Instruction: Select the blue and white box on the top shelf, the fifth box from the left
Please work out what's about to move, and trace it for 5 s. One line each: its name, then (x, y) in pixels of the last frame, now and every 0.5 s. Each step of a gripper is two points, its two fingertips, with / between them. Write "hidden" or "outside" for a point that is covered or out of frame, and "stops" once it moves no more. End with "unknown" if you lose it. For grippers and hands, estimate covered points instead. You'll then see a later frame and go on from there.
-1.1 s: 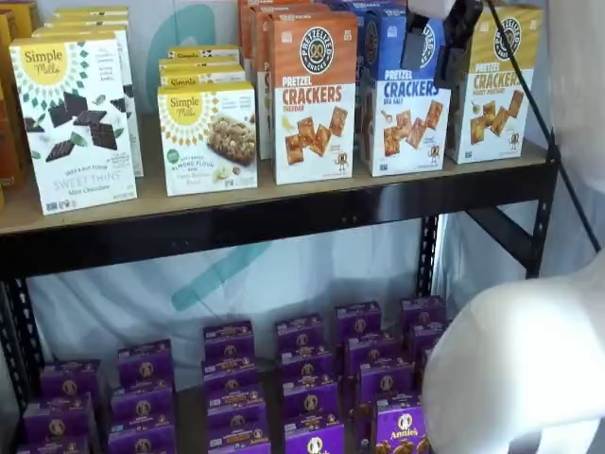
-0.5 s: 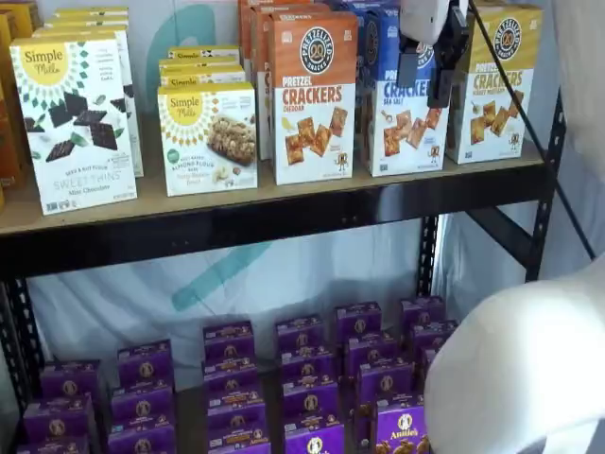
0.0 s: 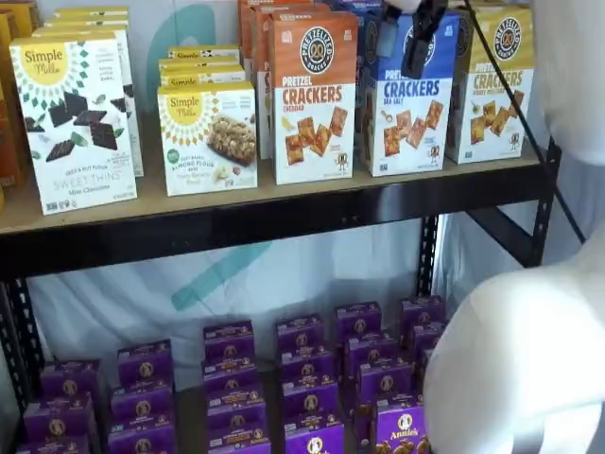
black two-finger gripper: (384, 55)/(410, 77) (368, 24)/(388, 45) (376, 11)/(392, 30) (381, 12)/(396, 32) (386, 17)/(398, 37) (393, 21)/(405, 41) (400, 26)/(412, 46) (405, 28)/(417, 47) (405, 27)/(417, 46) (405, 30)/(416, 48) (405, 35)/(417, 54)

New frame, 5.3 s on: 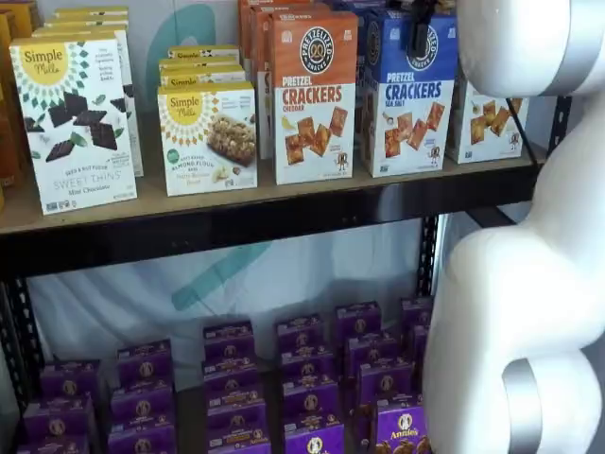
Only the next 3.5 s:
blue and white pretzel crackers box: (409, 93) (410, 94) (410, 94) (415, 95) (420, 96) (426, 102) (434, 130) (440, 161)
black two-finger gripper: (406, 38)/(417, 57) (403, 43)/(413, 61) (401, 45)/(410, 63) (406, 46)/(416, 64) (412, 47)/(422, 64) (418, 52)/(428, 69) (424, 79)/(435, 97) (430, 110)/(441, 130)

